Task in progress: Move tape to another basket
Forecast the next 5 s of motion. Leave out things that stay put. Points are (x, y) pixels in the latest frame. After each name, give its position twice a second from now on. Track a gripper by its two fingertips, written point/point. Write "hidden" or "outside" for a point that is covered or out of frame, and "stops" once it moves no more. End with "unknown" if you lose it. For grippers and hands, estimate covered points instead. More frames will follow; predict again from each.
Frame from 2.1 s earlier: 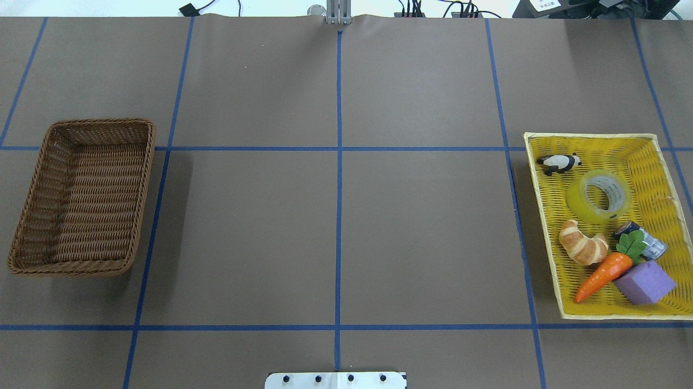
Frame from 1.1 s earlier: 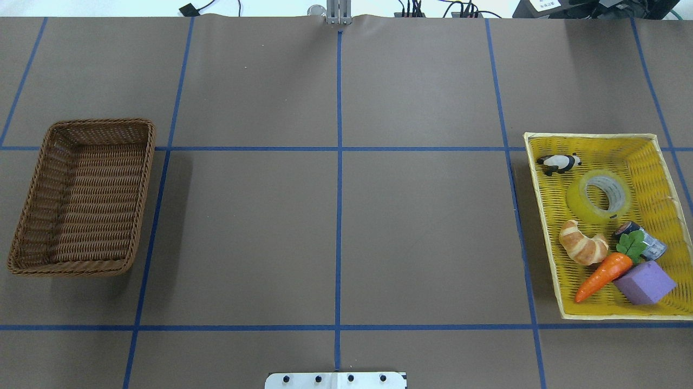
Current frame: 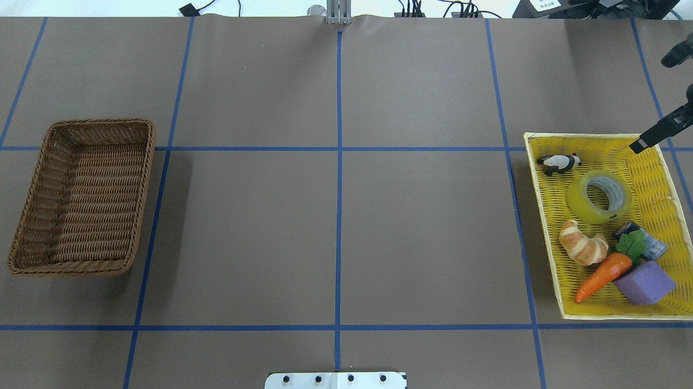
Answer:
yellow tape roll: (599, 197) (599, 197) (599, 197) (599, 197) (596, 195) (590, 174) (565, 145) (498, 117) (442, 125) (388, 139) (334, 152)
robot's left gripper: outside outside outside outside outside outside outside outside outside/(4, 97) (73, 101)/(71, 65) (181, 120)/(180, 72)
robot's right gripper: (634, 149)/(661, 132) (617, 174)/(642, 158) (610, 187)/(635, 170) (609, 192)/(634, 177) (608, 190)/(618, 184) (609, 173)/(615, 169) (587, 134)/(593, 131) (518, 116)/(525, 116) (451, 130)/(458, 133) (402, 158)/(407, 161) (353, 164)/(359, 168)

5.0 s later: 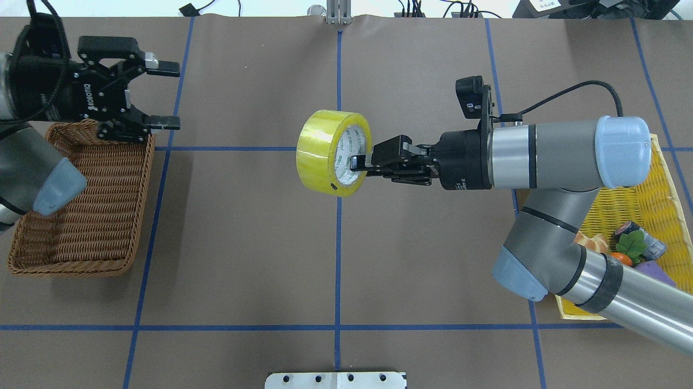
yellow tape roll: (334, 152) (313, 177) (306, 192) (303, 197) (301, 203) (300, 205) (300, 207) (299, 208) (298, 210) (293, 211) (281, 198)
robot's left gripper: (181, 120)/(180, 72) (254, 165)/(259, 117) (272, 175)/(276, 122) (278, 187)/(284, 136) (291, 193)/(296, 147) (300, 192)/(304, 152) (302, 191)/(305, 155) (302, 192)/(305, 158) (302, 190)/(305, 165) (302, 189)/(303, 175) (290, 178)/(291, 164)
robot's right gripper: (353, 164)/(359, 168) (334, 188)/(340, 191) (329, 202)/(335, 205) (326, 206)/(333, 210) (324, 211)/(331, 214) (323, 215)/(330, 218) (323, 215)/(330, 218) (322, 216)/(329, 219) (317, 206)/(339, 221) (318, 199)/(345, 221) (368, 172)/(392, 195)

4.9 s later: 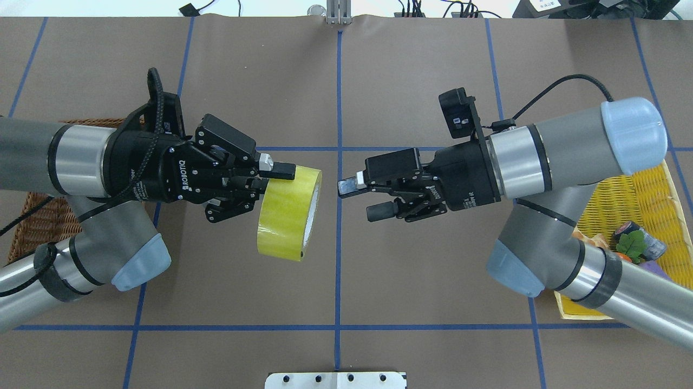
yellow tape roll: (289, 212) (255, 161) (180, 93) (87, 93) (43, 118) (53, 155) (64, 178) (92, 186) (104, 190) stops
robot's left gripper: (295, 186)/(296, 173) (262, 137)/(262, 124) (183, 77)/(185, 67) (87, 67)/(92, 62) (55, 112)/(62, 110) (76, 154)/(86, 152) (81, 175)/(91, 175) (80, 179)/(106, 179) (38, 172)/(84, 175) outside outside
robot's right gripper: (342, 189)/(368, 211) (443, 115)/(465, 136) (533, 54)/(555, 66) (580, 20)/(611, 25) (632, 37)/(672, 28) (654, 66)/outside (660, 77)/outside (664, 90)/outside (676, 101)/outside outside outside

